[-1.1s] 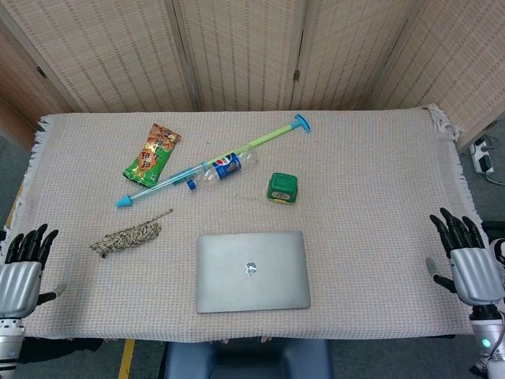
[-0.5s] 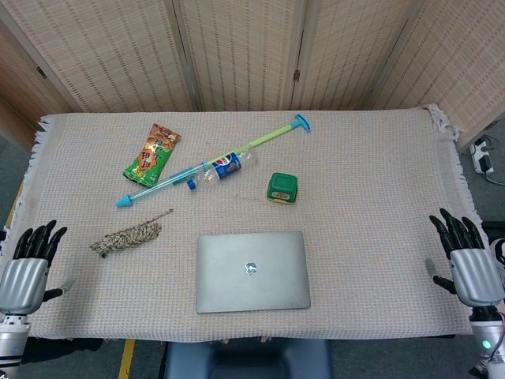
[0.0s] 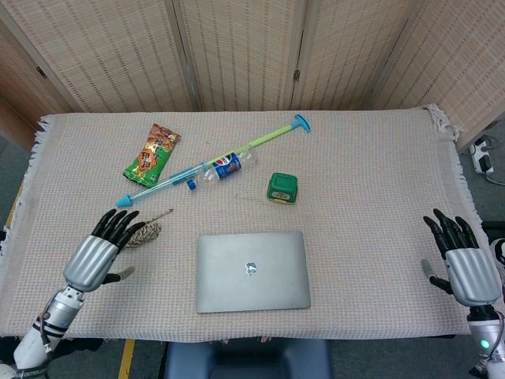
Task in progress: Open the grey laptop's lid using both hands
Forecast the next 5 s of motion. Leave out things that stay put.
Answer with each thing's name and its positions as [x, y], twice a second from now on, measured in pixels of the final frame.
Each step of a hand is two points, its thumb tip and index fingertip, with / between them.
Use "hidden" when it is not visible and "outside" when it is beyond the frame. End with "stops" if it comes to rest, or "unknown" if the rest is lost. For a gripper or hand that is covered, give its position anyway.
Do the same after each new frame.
grey laptop: [252, 272] [252, 272] [252, 272] [252, 272] [252, 272] [253, 271] [253, 268] [252, 259] [246, 242] [246, 238] [252, 235]
left robot hand: [133, 268]/[145, 223] [197, 287]/[223, 250] [231, 307]/[262, 275] [247, 313]/[279, 285] [250, 312]/[281, 285] [251, 311]/[281, 284] [250, 306]/[279, 281] [247, 294]/[273, 273] [241, 265]/[258, 246] [241, 250]/[258, 230] [249, 246]/[267, 226]
right robot hand: [424, 260]/[424, 217] [418, 259]/[417, 217] [414, 262]/[411, 219] [412, 262]/[409, 220] [412, 263]/[410, 221] [414, 263]/[412, 221] [414, 264]/[413, 222] [404, 273]/[399, 231] [368, 305]/[351, 265] [341, 328]/[314, 295] [306, 309]/[279, 279]

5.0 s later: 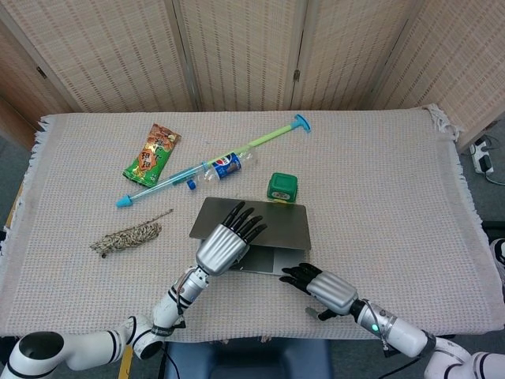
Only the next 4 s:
grey laptop: [252, 235] [251, 233] [250, 228] [250, 222] [251, 213] [251, 206] stops
left robot hand: [249, 246]/[267, 226] [251, 239]/[268, 218] [250, 222]/[266, 197] [241, 195]/[255, 165] [226, 171]/[235, 136] [206, 158]/[211, 121] [187, 159]/[190, 122] [154, 181]/[155, 143] [122, 202]/[119, 163]
right robot hand: [306, 309]/[279, 279] [298, 303]/[272, 273] [295, 301]/[270, 271] [293, 298]/[269, 268] [292, 296]/[268, 266] [292, 294]/[269, 265] [294, 292]/[270, 262] [322, 278]/[303, 244] [363, 261]/[350, 223]

